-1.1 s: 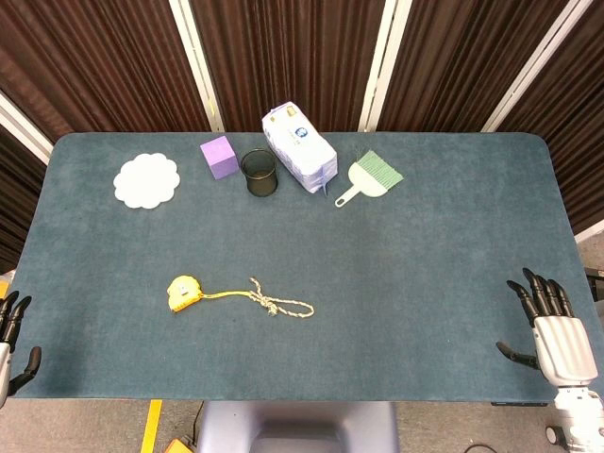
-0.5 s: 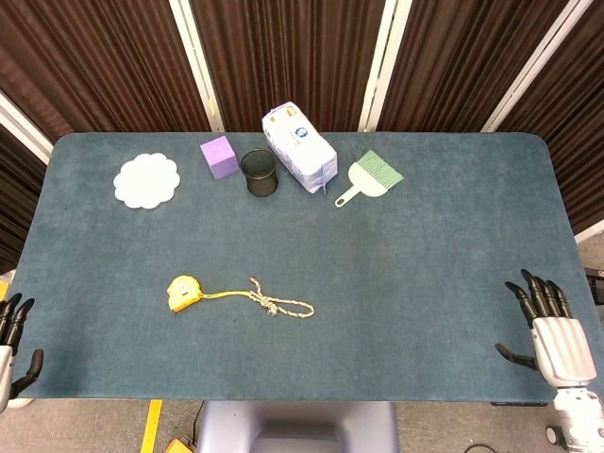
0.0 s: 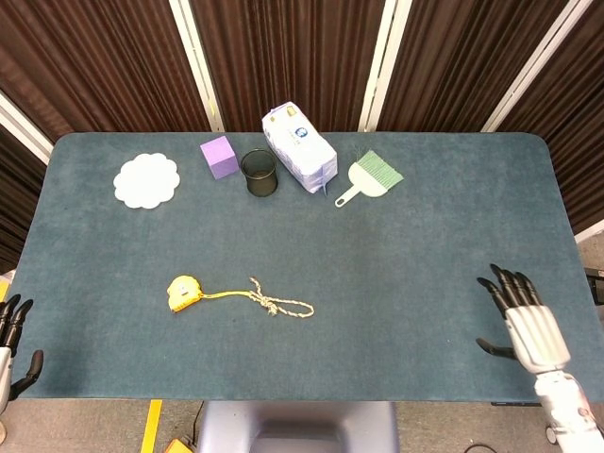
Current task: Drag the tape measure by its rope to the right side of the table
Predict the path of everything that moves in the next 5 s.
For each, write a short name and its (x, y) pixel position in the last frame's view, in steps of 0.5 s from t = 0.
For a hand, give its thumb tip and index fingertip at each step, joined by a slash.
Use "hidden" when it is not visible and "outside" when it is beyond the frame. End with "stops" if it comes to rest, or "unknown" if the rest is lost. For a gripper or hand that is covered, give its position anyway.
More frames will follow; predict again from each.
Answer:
yellow tape measure: (185, 293) (185, 293) (185, 293) (185, 293) (185, 293) (185, 293) (185, 293) (185, 293) (203, 297) (249, 299) (310, 299)
knotted beige rope: (279, 303) (279, 303) (279, 303) (279, 303) (279, 303) (279, 303) (279, 303) (281, 304) (301, 304) (349, 298) (411, 293)
left robot hand: (40, 352)/(31, 301) (32, 353)/(22, 301) (26, 352)/(15, 301) (22, 352)/(8, 301) (19, 353)/(5, 301) (18, 353)/(3, 301) stops
right robot hand: (478, 340)/(478, 279) (401, 322)/(384, 268) (342, 320)/(321, 281) (321, 320)/(304, 295) (313, 319)/(302, 305) (311, 319)/(303, 309) (311, 319)/(305, 312) (314, 319)/(310, 312) (338, 315)/(334, 309) (388, 306)/(384, 299) (450, 296)/(447, 289)

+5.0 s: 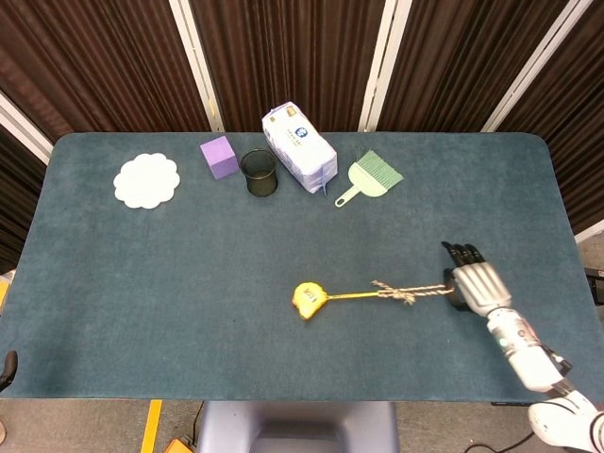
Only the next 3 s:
yellow tape measure: (310, 299) (369, 300) (387, 302) stops
knotted beige rope: (411, 293) (470, 296) (490, 294) (481, 298) stops
left robot hand: (13, 353)/(0, 301) (15, 352)/(0, 300) (17, 351)/(1, 300) (15, 352)/(0, 300) (15, 351)/(0, 300) (21, 350)/(6, 299) (33, 349)/(24, 297)
right robot hand: (450, 296)/(447, 289) (512, 302)/(511, 293) (531, 299)/(530, 291) (481, 308)/(480, 245) (476, 317)/(482, 251) (509, 334)/(526, 269) (502, 340)/(515, 274)

